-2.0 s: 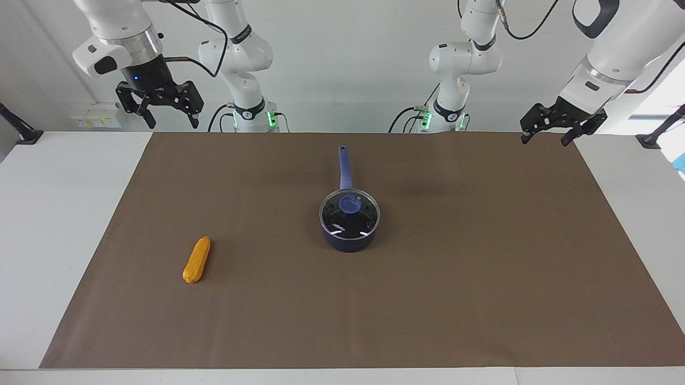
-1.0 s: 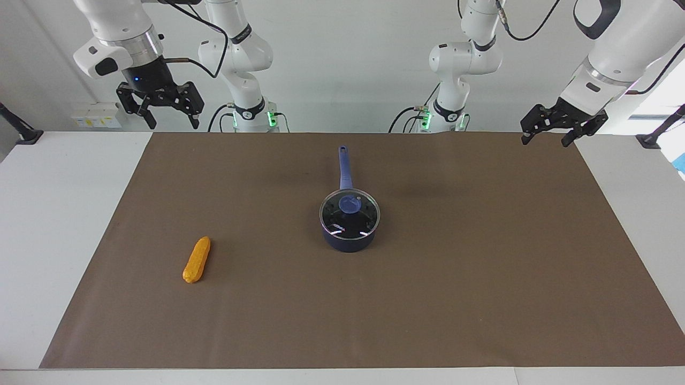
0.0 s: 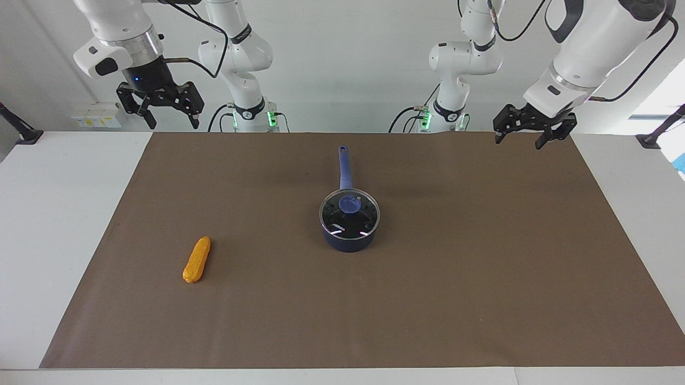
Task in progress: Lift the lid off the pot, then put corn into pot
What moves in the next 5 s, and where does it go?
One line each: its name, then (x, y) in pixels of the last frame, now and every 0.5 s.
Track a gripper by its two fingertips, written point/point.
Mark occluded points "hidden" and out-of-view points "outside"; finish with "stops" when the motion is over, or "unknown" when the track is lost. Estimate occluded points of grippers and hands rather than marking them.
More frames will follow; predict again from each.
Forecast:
glass lid with blue knob: (350, 213) (350, 213) (350, 213) (350, 213) (350, 213) (350, 213) (350, 213) (350, 213) (351, 213) (360, 209) (404, 200)
robot's left gripper: (500, 141)/(538, 146) (454, 149)/(490, 158) (414, 165)/(448, 175) (371, 184)/(402, 191) (350, 195)/(382, 200) (340, 201)/(372, 205) (336, 207)/(366, 210) (335, 208)/(366, 210) (339, 211)/(360, 212) (346, 204)/(369, 205) (396, 194)/(421, 194)
robot's right gripper: (155, 126)/(195, 126) (155, 126)/(195, 126) (155, 126)/(194, 126) (153, 126)/(193, 126) (153, 126)/(193, 127) (154, 126)/(193, 127) (153, 126)/(193, 126) (155, 124)/(194, 124) (153, 138)/(193, 138) (157, 217)/(194, 218) (169, 261)/(201, 263)

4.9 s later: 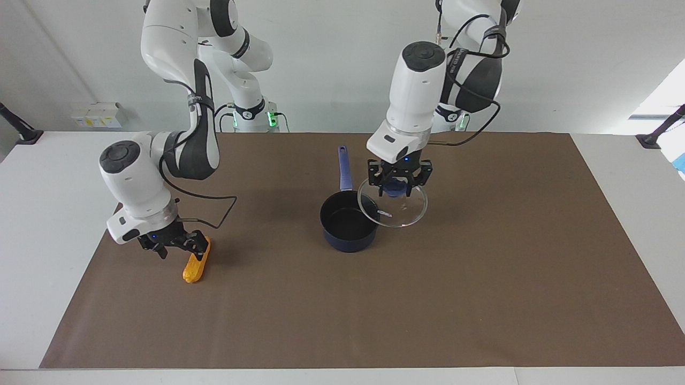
glass lid with blue knob: (393, 200) (445, 200) (488, 192) (516, 181) (522, 179) (521, 189) (514, 197) (511, 201) stops
yellow-orange corn cob: (197, 260) (197, 260) (195, 259) (191, 240) (204, 211) (249, 198) (299, 199) (336, 204) (350, 211) (350, 215) (349, 218)
robot's left gripper: (381, 194)/(405, 195) (435, 193)/(460, 193) (481, 184)/(507, 185) (514, 175)/(539, 176) (516, 173)/(539, 174) (516, 186)/(536, 186) (509, 197)/(527, 196) (504, 199)/(531, 198) (515, 195)/(545, 194) (500, 188)/(532, 188) (513, 162)/(549, 163)
robot's right gripper: (165, 255)/(198, 257) (176, 269)/(207, 271) (183, 269)/(203, 271) (181, 254)/(195, 255) (190, 216)/(206, 216) (247, 206)/(262, 206) (305, 202)/(320, 202) (331, 211)/(345, 211) (345, 219)/(358, 219) (343, 220)/(356, 220) (340, 224)/(353, 224)

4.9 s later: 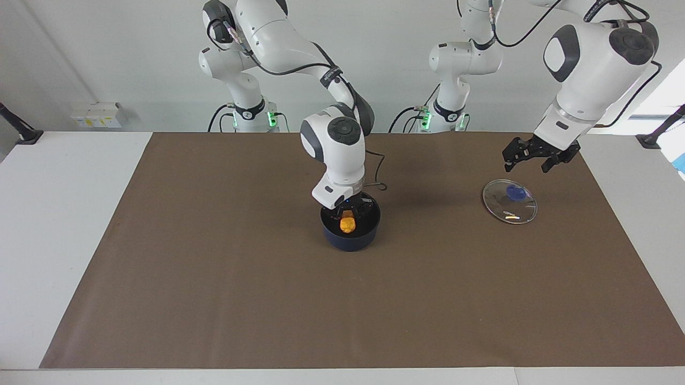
robot's left gripper: (510, 169)/(544, 169) (521, 147)/(558, 148) (521, 143)/(558, 144) (526, 139)/(564, 141) stops
robot's right gripper: (340, 223)/(354, 223) (346, 226)/(360, 225) (344, 228)/(361, 227) (331, 226)/(362, 225) (264, 196)/(299, 199) (215, 157)/(252, 159) (177, 145)/(213, 147) (155, 132)/(193, 134) (147, 110)/(187, 112) (144, 115)/(184, 117) (144, 114)/(184, 116)

